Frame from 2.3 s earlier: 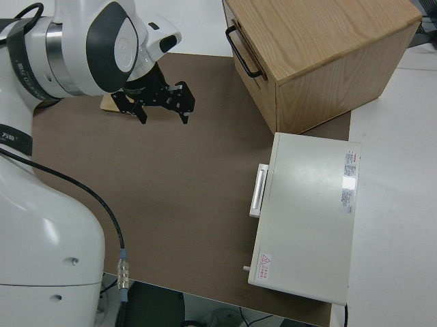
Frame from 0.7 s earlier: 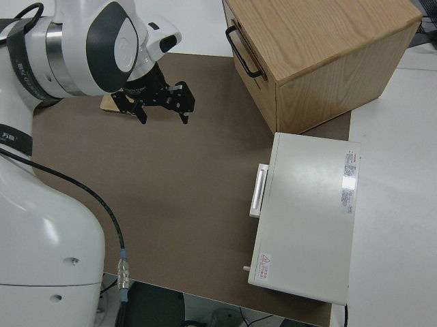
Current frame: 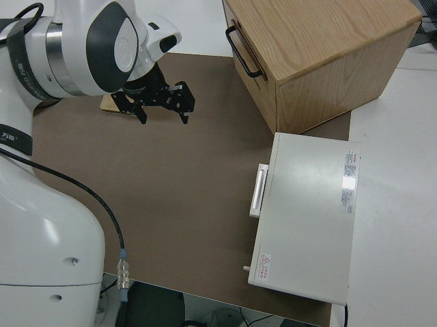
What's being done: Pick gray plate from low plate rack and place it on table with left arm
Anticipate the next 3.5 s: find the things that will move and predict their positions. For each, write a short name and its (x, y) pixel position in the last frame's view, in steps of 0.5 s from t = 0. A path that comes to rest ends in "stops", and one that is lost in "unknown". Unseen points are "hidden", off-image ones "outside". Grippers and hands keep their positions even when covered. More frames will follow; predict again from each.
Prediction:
gray plate: hidden hidden hidden (23, 159) (27, 162) (28, 163) stops

